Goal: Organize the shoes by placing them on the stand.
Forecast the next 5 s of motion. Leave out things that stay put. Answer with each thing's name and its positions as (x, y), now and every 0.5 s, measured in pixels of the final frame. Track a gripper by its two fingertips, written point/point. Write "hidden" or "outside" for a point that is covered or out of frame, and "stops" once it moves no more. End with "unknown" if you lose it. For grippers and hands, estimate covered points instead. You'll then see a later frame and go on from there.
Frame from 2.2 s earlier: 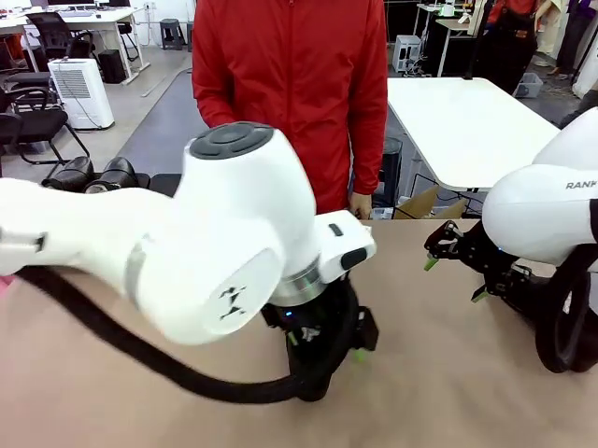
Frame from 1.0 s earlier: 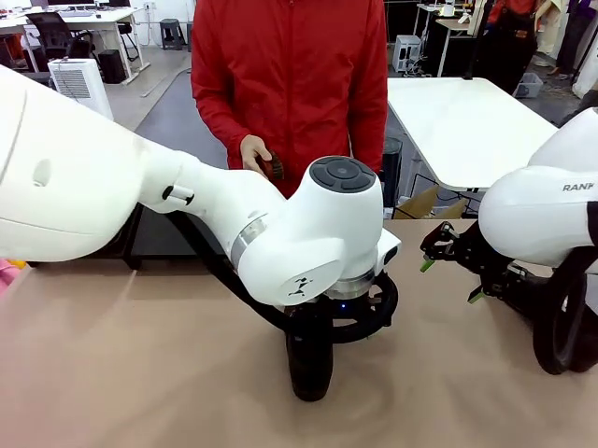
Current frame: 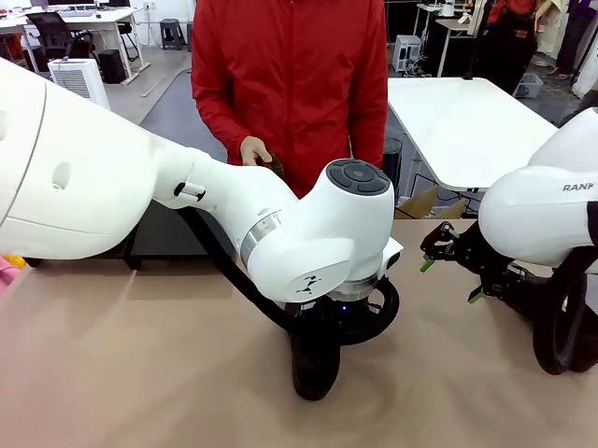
black leather shoe: (312, 335) (310, 338) (281, 320) (185, 230) (160, 209) (153, 205) (145, 202) (154, 204) stops
robot's left gripper: (343, 340)/(334, 339) (336, 339)/(334, 339) (309, 320)/(306, 320) (202, 222)/(200, 222) (162, 190)/(160, 190) (157, 197)/(155, 197) (163, 195)/(161, 195) (174, 200)/(172, 200) (171, 206)/(169, 206) (180, 204)/(161, 201) (183, 200)/(158, 197)

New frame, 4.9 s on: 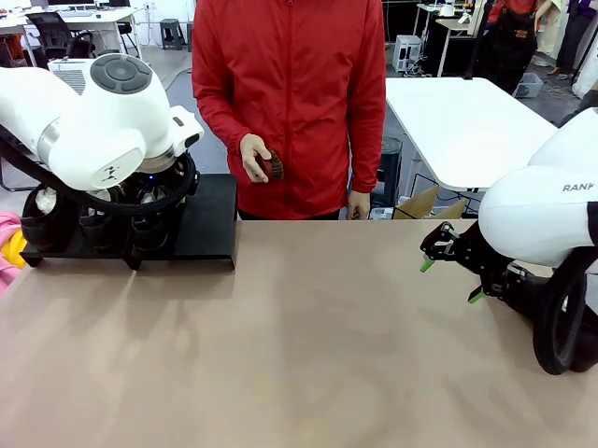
robot's left gripper: (183, 199)/(158, 195) (183, 202)/(159, 199) (183, 202)/(159, 199) (203, 171)/(176, 164) (241, 215)/(212, 213) (252, 259)/(221, 263) (251, 266)/(220, 269) stops
robot's right gripper: (469, 299)/(425, 268) (469, 299)/(425, 268) (469, 299)/(425, 268) (469, 299)/(425, 268) (469, 299)/(425, 268) (469, 299)/(425, 268) (474, 294)/(428, 267) (525, 275)/(472, 266) (532, 281)/(479, 275) (548, 304)/(497, 307) (572, 303)/(523, 310)

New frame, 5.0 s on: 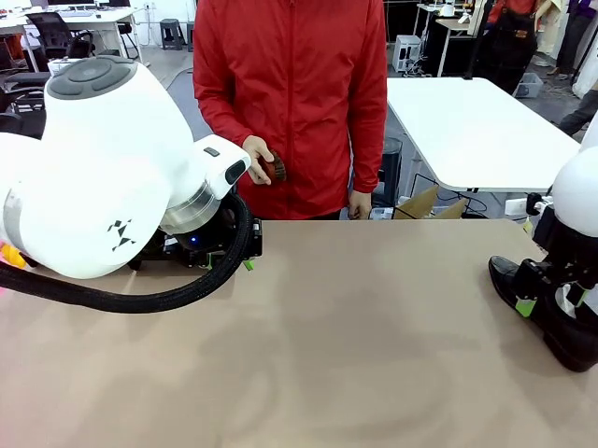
black leather shoe: (548, 314) (548, 314) (548, 314) (548, 314) (548, 314) (548, 314) (550, 312) (550, 278) (477, 279) (430, 298) (382, 317)
robot's right gripper: (572, 303)/(523, 310) (572, 306)/(524, 312) (574, 312)/(526, 315) (568, 310)/(521, 313) (563, 313)/(520, 315) (552, 317)/(532, 318) (547, 316)/(544, 316) (541, 283)/(537, 283) (461, 282)/(458, 282) (465, 283)/(461, 282) (390, 317)/(386, 317)

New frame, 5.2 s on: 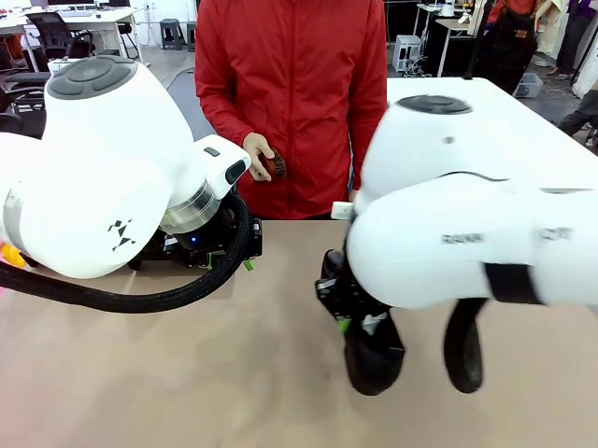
black leather shoe: (363, 325) (341, 334) (334, 340) (329, 341) stops
robot's left gripper: (251, 264)/(220, 268) (251, 264)/(220, 268) (251, 264)/(220, 268) (251, 264)/(220, 268) (251, 264)/(220, 268) (251, 264)/(220, 268) (251, 264)/(220, 268) (251, 264)/(220, 268) (251, 264)/(220, 268) (287, 304)/(255, 310) (315, 314)/(283, 321)
robot's right gripper: (352, 326)/(348, 326) (322, 333)/(319, 332) (325, 337)/(313, 334) (330, 334)/(293, 325) (336, 335)/(286, 321) (337, 336)/(287, 323) (342, 328)/(292, 313) (426, 289)/(374, 266) (511, 300)/(461, 266) stops

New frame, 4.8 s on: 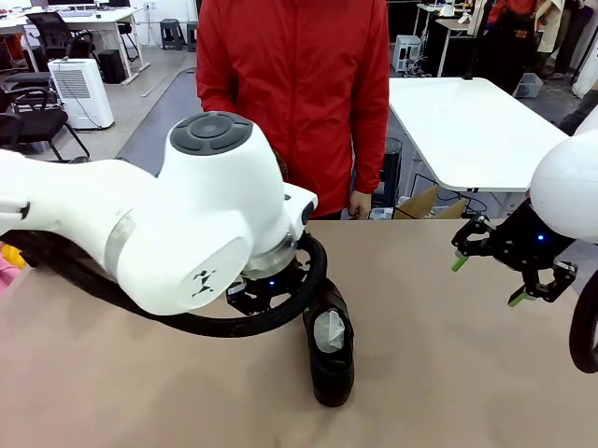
black leather shoe: (329, 341) (329, 341) (329, 341) (329, 341) (329, 341) (326, 326) (271, 256) (220, 204) (208, 195) (206, 200) (204, 206)
robot's left gripper: (306, 306)/(274, 314) (320, 330)/(288, 334) (325, 336)/(294, 339) (323, 344)/(296, 346) (314, 346)/(310, 346) (314, 343)/(311, 343) (260, 261)/(258, 262) (198, 202)/(196, 202) (191, 193)/(189, 194) (189, 201)/(186, 201) (187, 207)/(185, 207)

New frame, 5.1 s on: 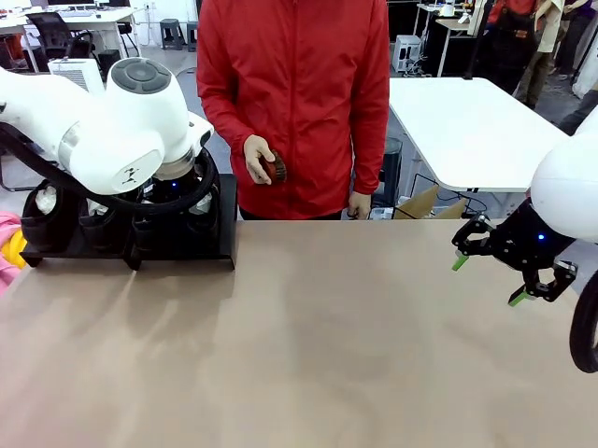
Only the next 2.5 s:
robot's left gripper: (187, 208)/(185, 209) (188, 210)/(186, 210) (193, 207)/(178, 209) (195, 201)/(179, 203) (191, 195)/(173, 197) (193, 200)/(176, 201)

